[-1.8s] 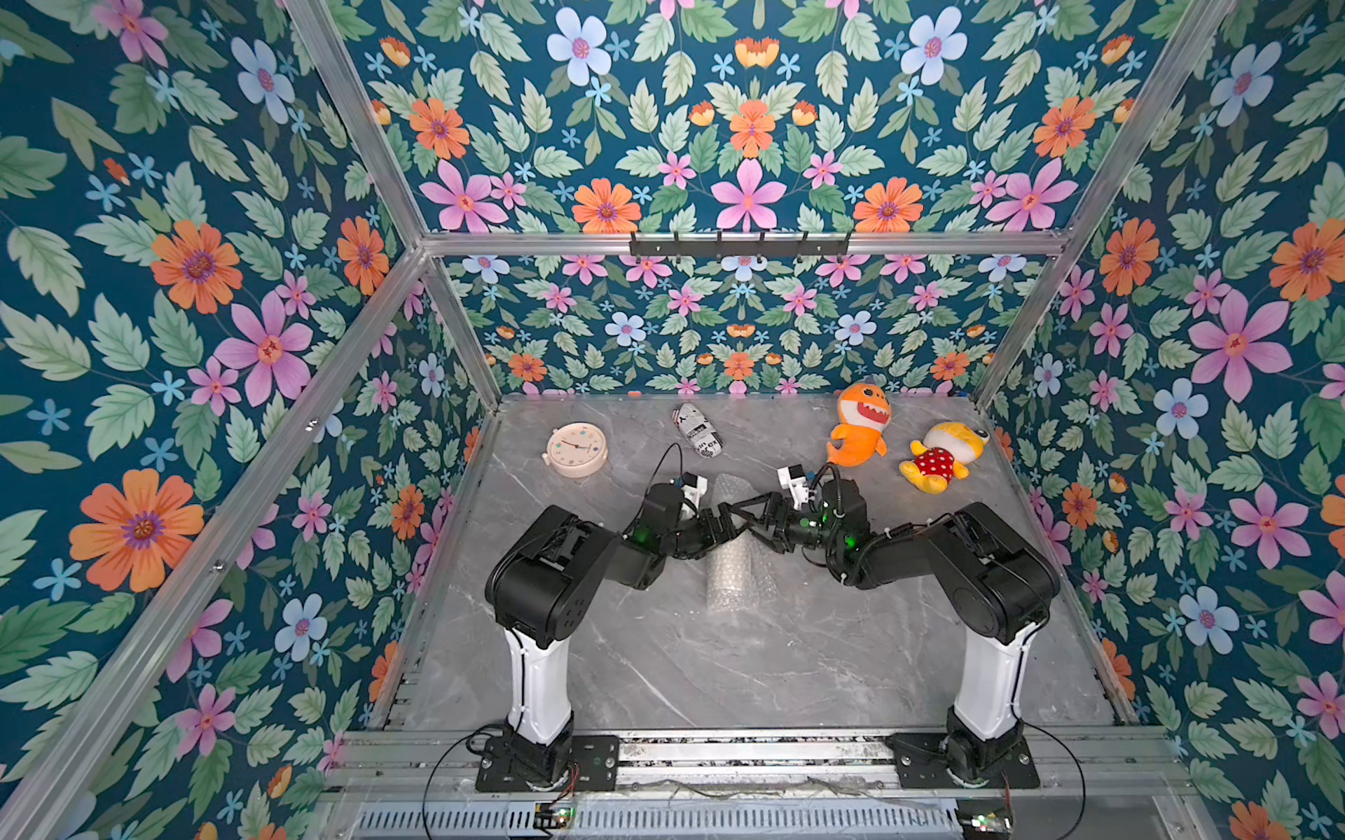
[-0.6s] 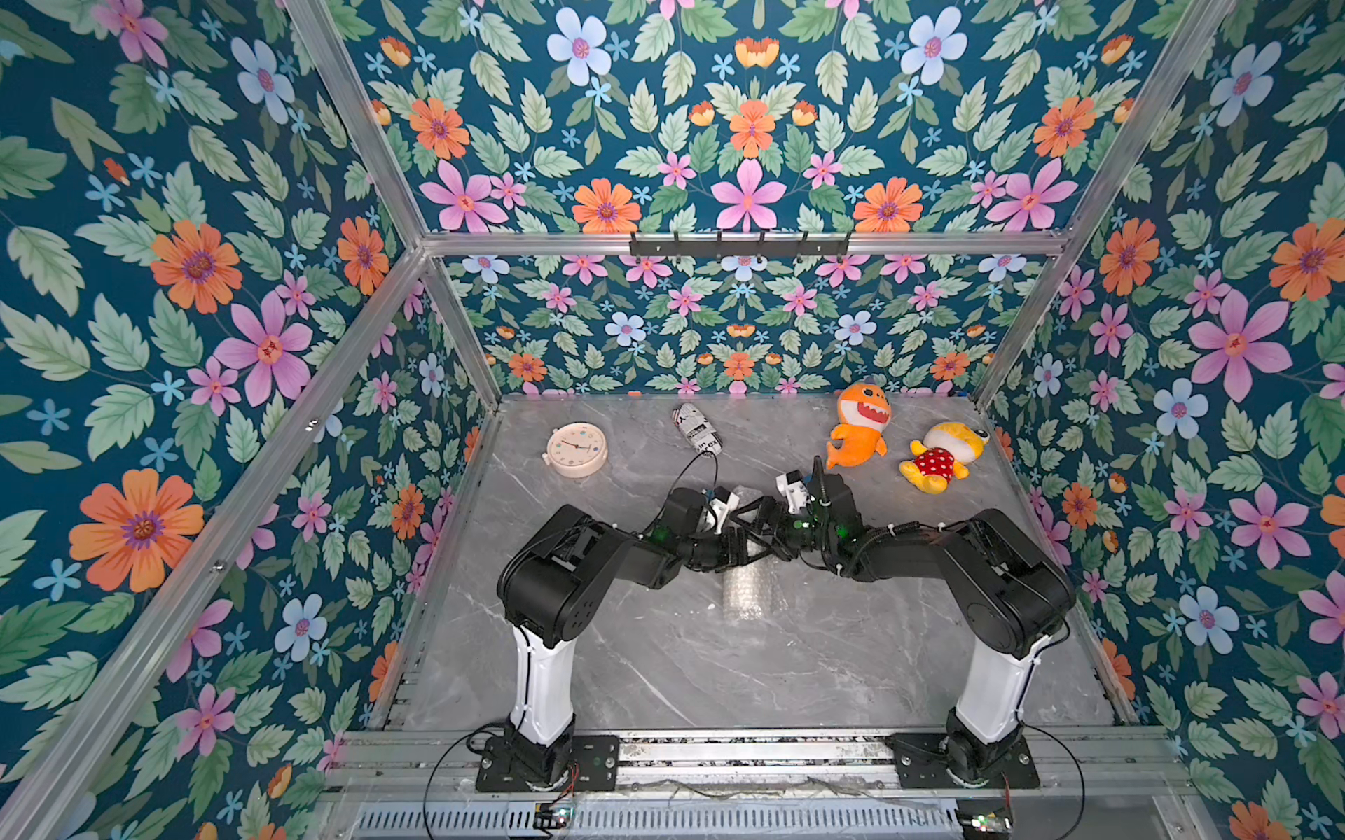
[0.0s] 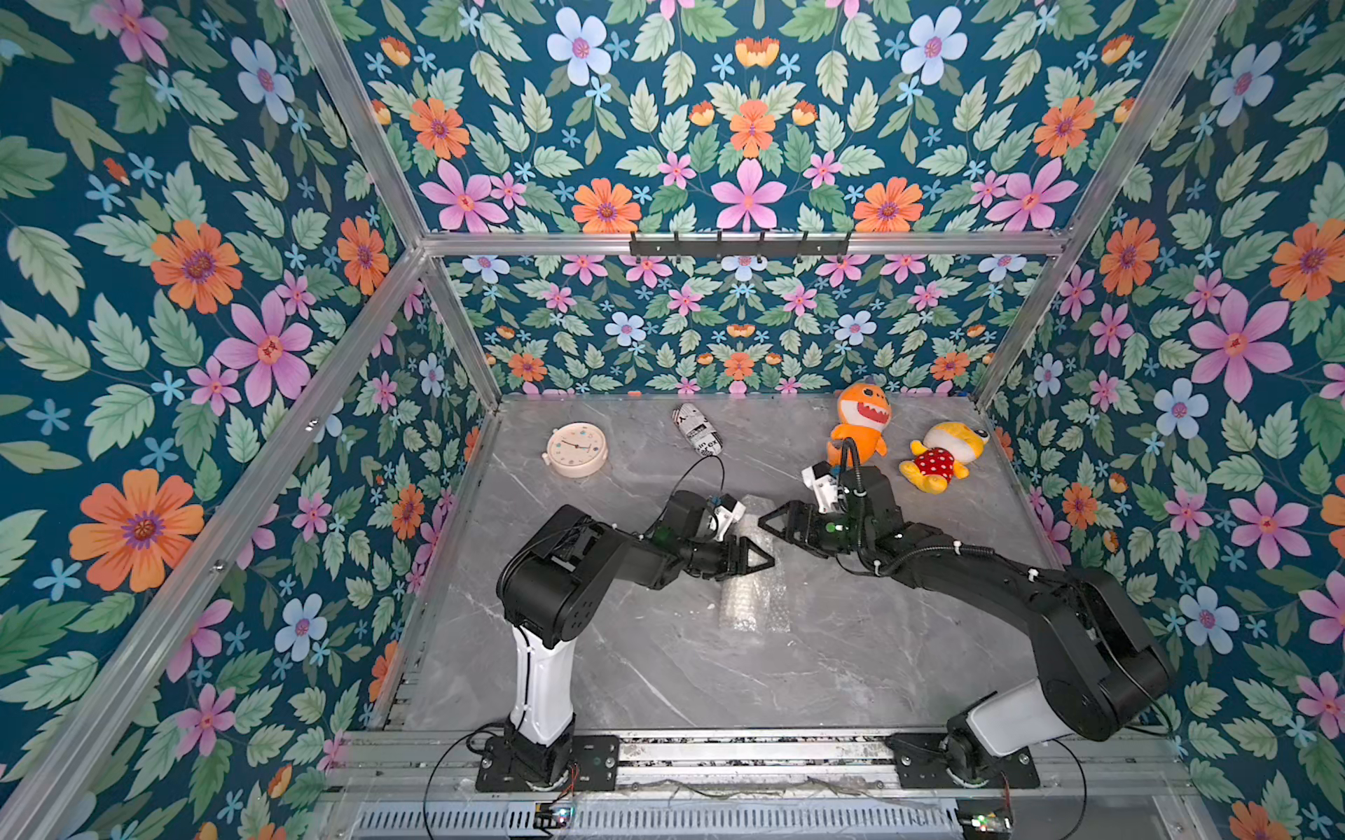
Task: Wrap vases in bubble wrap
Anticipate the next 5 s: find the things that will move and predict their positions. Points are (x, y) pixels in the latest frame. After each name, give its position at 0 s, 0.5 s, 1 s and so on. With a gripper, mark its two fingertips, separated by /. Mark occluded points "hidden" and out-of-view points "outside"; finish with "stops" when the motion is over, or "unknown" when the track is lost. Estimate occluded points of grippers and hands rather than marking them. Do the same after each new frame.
robot's left gripper: (756, 568)/(773, 563) (758, 568)/(774, 564) (758, 568)/(774, 564) (755, 565)/(777, 560) (753, 560)/(778, 554) (751, 558)/(777, 551) (748, 556)/(775, 552) (751, 557)/(778, 554) (752, 558)/(781, 555) (734, 550)/(768, 549) (725, 554)/(760, 551)
robot's right gripper: (759, 522)/(781, 533) (777, 553)/(789, 562) (767, 547)/(773, 555) (759, 544)/(764, 553) (755, 537)/(761, 545) (754, 536)/(760, 544) (753, 547)/(765, 560) (754, 543)/(766, 558) stops

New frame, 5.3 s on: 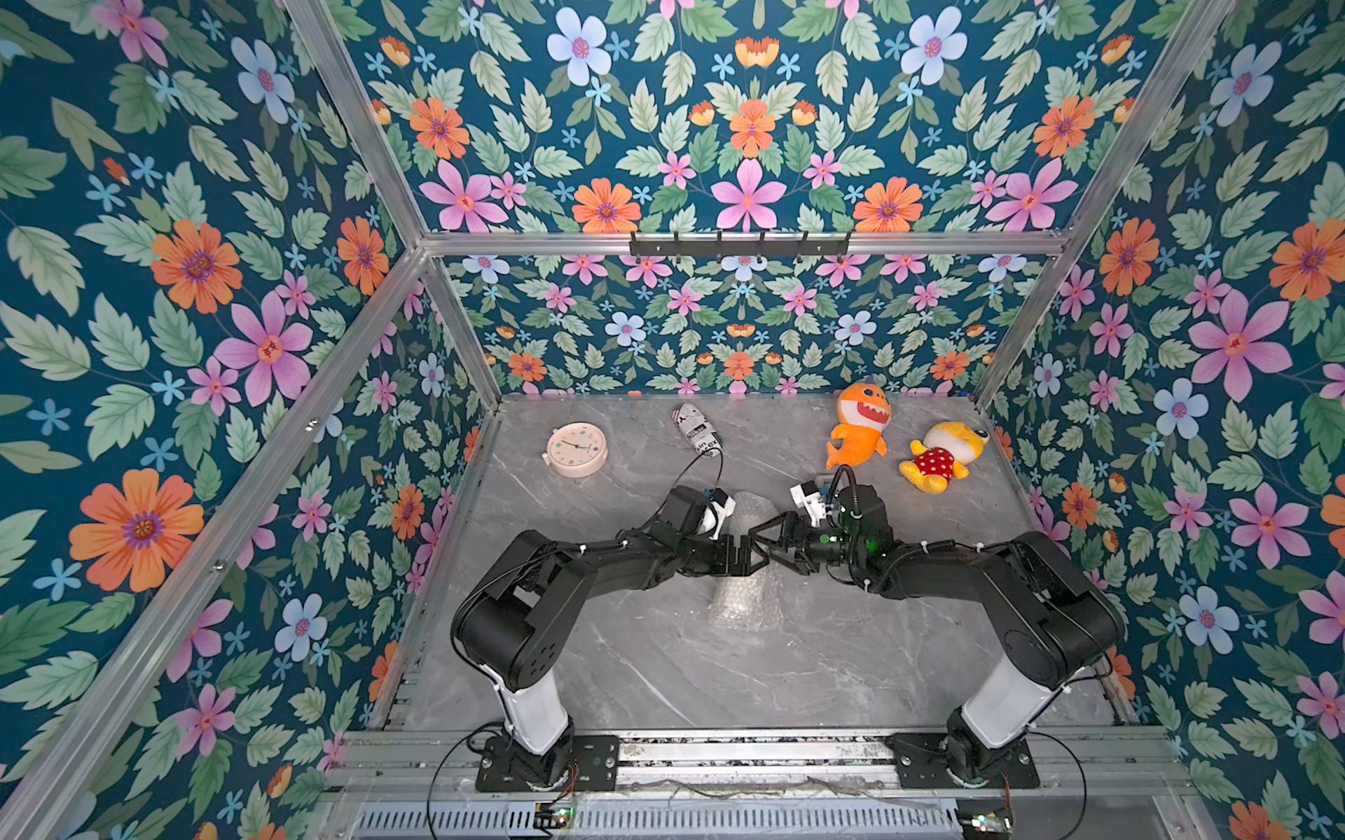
robot's left gripper: (733, 562)/(769, 560) (738, 564)/(778, 564) (743, 563)/(773, 564) (739, 563)/(765, 564) (725, 564)/(747, 564) stops
robot's right gripper: (750, 533)/(763, 550) (747, 531)/(761, 547) (746, 528)/(760, 544) (752, 521)/(767, 535) (846, 500)/(857, 513) (839, 499)/(850, 508) (833, 498)/(843, 505) (828, 499)/(837, 506) stops

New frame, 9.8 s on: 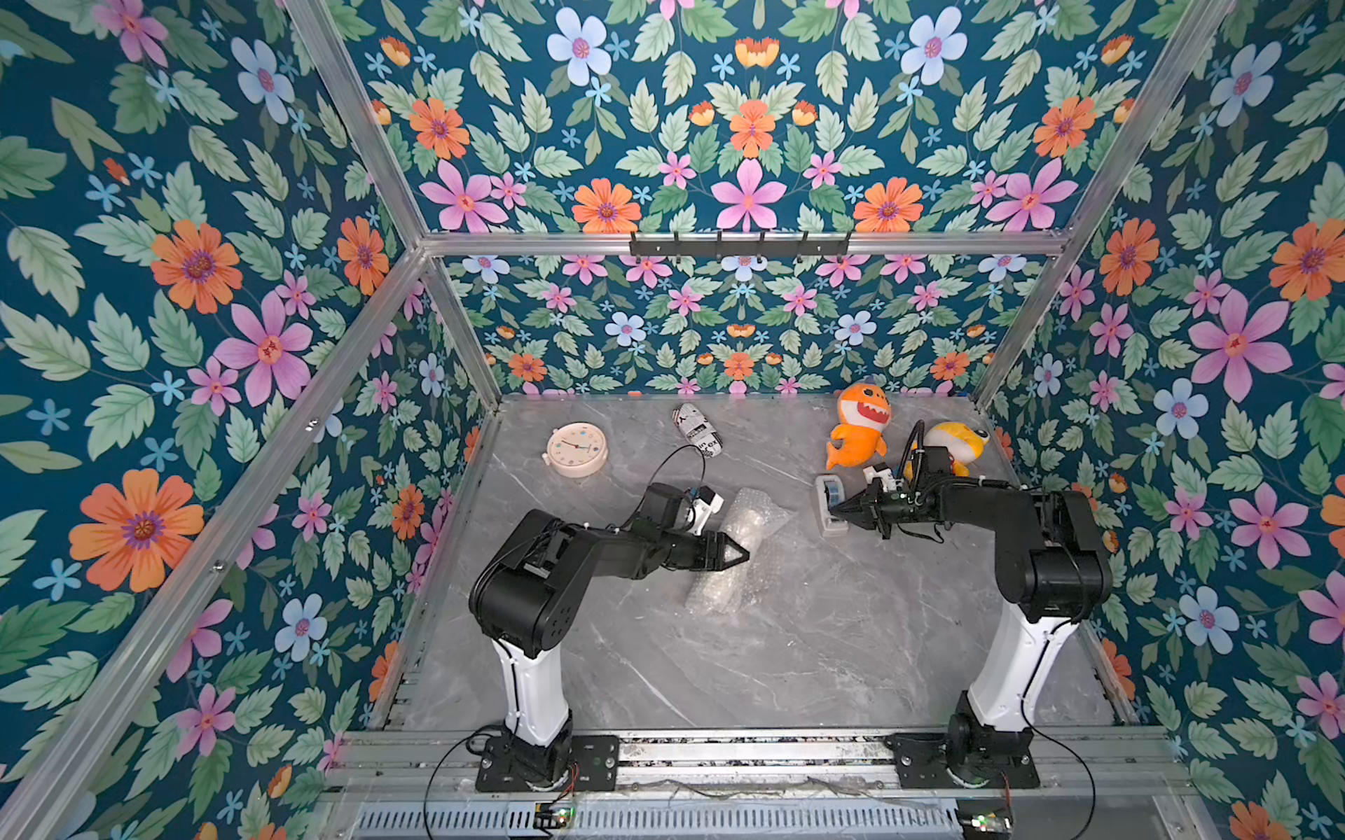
robot's right gripper: (832, 510)/(832, 510) (834, 518)/(834, 518) (836, 531)/(836, 531) (836, 537)/(836, 538) (836, 539)/(836, 540) (836, 544)/(836, 544) (841, 554)/(841, 554) (827, 532)/(827, 532) (757, 539)/(758, 539) stops

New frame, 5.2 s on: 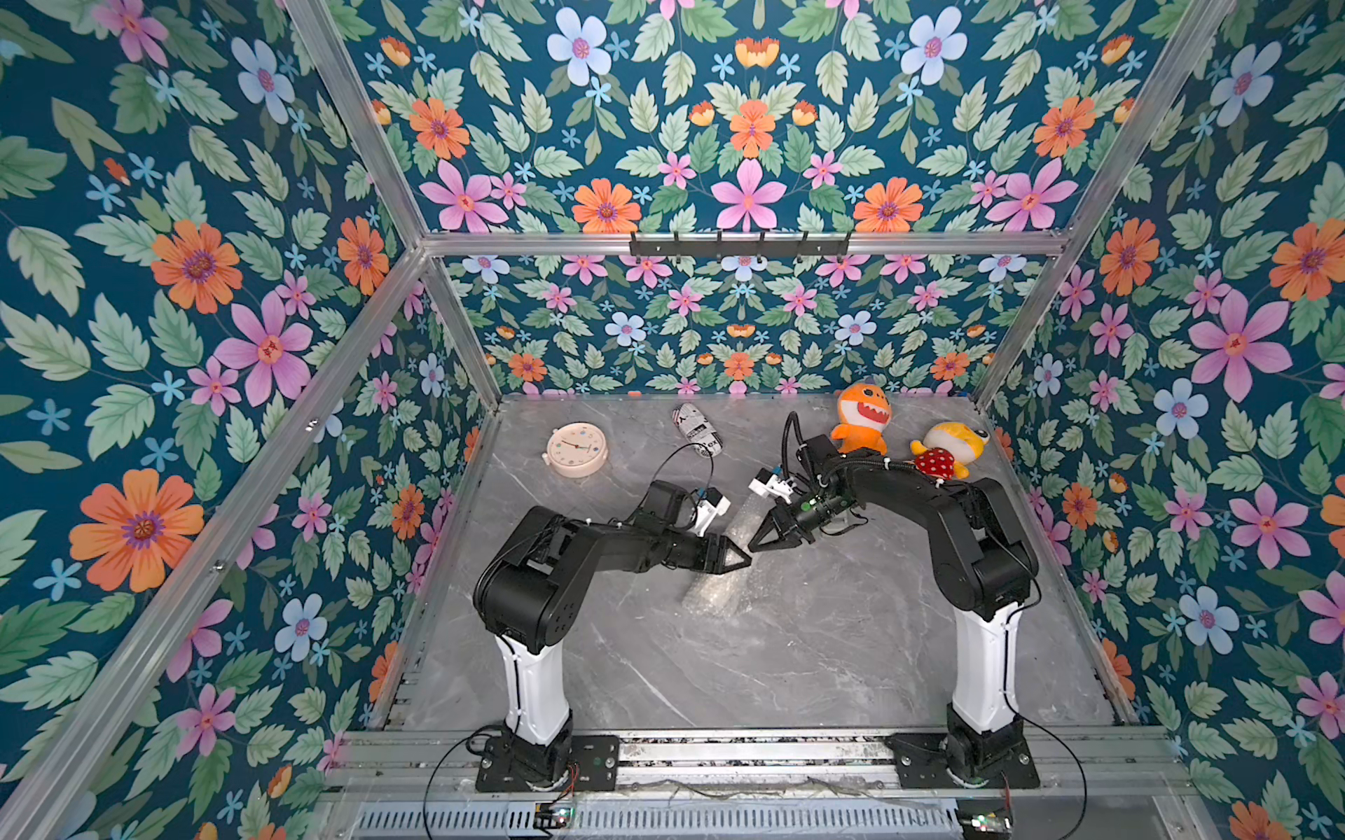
robot's right gripper: (750, 547)/(750, 548) (746, 545)/(746, 545) (747, 547)/(747, 547) (744, 544)/(751, 546) (743, 536)/(757, 540) (755, 530)/(772, 531) (762, 548)/(780, 551) (741, 536)/(757, 541) (739, 539)/(755, 544) (731, 534)/(748, 539) (723, 528)/(740, 533)

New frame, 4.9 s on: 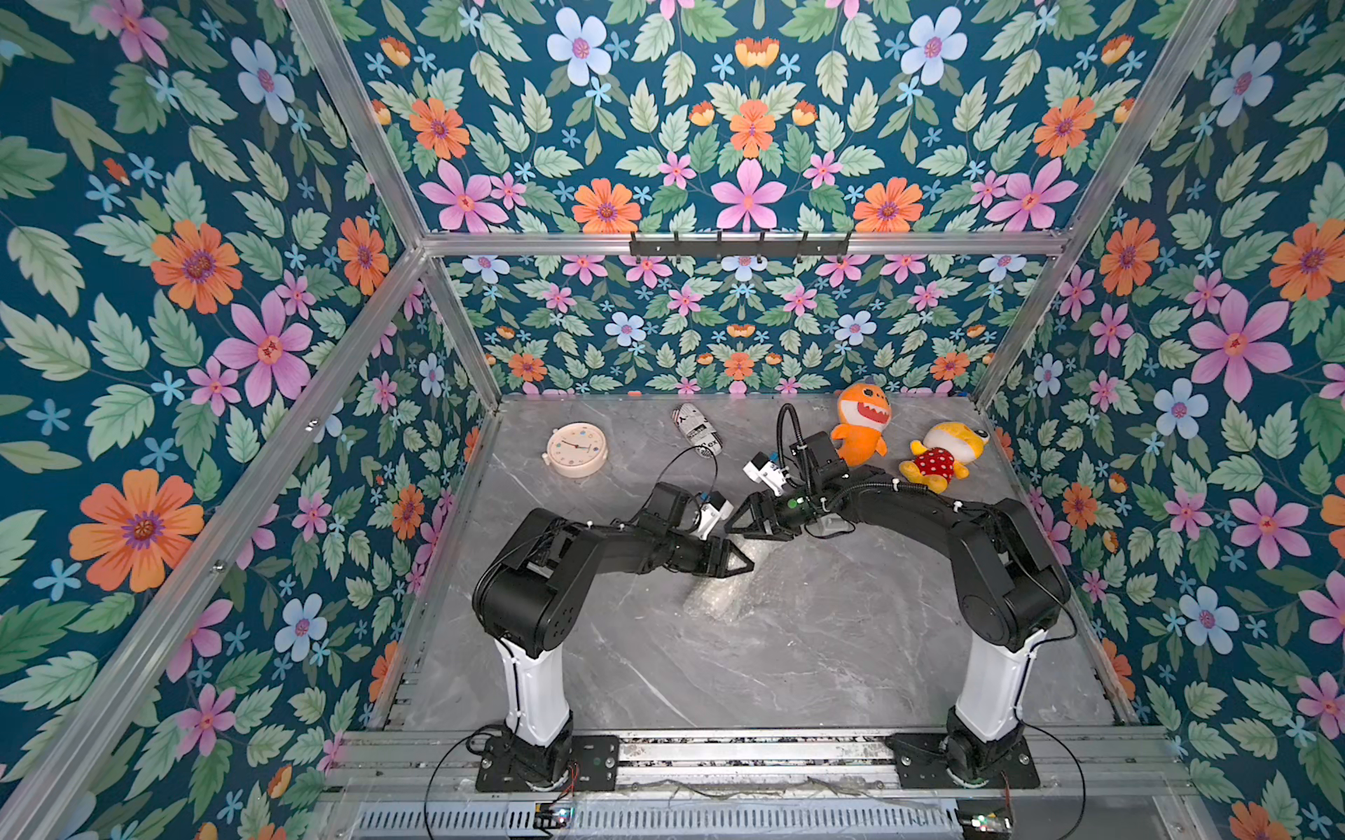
white vase in bubble wrap: (736, 556) (736, 556) (736, 558) (734, 557) (736, 559) (708, 546) (681, 498) stops
robot's left gripper: (735, 568)/(752, 569) (735, 570)/(752, 570) (733, 570)/(751, 570) (731, 568)/(749, 567) (732, 570)/(750, 568) (703, 554)/(720, 547) (674, 509)/(693, 494) (630, 489)/(671, 469) (536, 527)/(589, 523) (518, 513)/(571, 507) (524, 523)/(576, 514)
robot's right gripper: (726, 528)/(743, 533) (721, 535)/(737, 540) (738, 538)/(754, 542) (736, 541)/(750, 548) (740, 553)/(754, 560) (750, 532)/(765, 538) (783, 529)/(800, 535) (830, 513)/(861, 520) (916, 526)/(969, 540) (918, 511)/(971, 525) (908, 515)/(959, 527)

